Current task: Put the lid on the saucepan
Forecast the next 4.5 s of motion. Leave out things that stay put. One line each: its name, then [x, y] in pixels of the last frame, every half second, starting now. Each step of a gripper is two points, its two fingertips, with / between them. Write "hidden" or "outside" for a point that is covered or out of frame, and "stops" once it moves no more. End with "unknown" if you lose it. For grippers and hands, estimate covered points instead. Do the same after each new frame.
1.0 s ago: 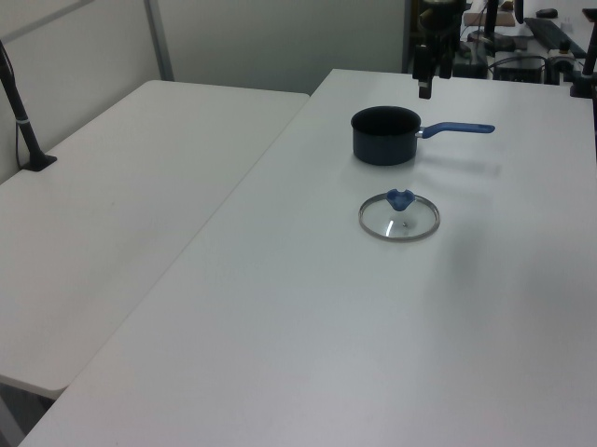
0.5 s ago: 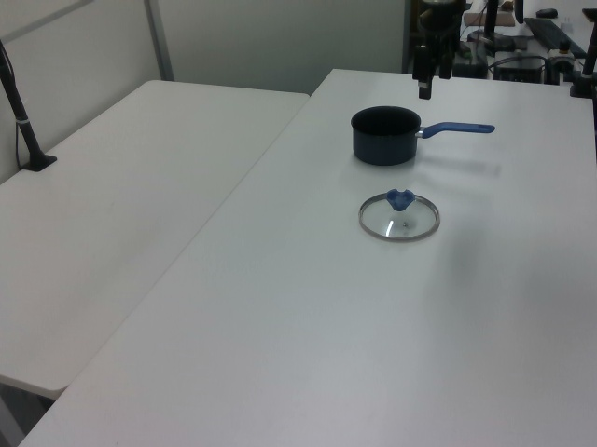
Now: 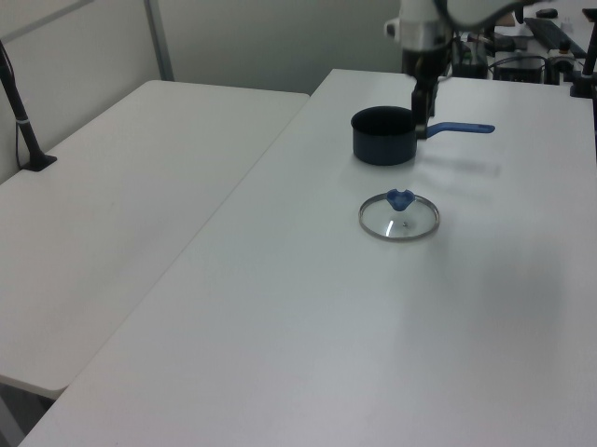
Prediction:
glass lid with blue knob: [399, 214] [399, 214] [399, 214] [399, 214] [396, 208] [385, 152] [385, 96] [386, 107] [386, 117] [384, 119]
gripper: [429, 119]/[422, 140] [401, 184]/[398, 207] [399, 193]/[396, 214] [402, 187]/[397, 209] [405, 198]/[403, 213] [389, 142]/[383, 155] [395, 80]/[388, 92] [396, 94]/[390, 105] [395, 100]/[388, 114] [394, 80]/[378, 97]

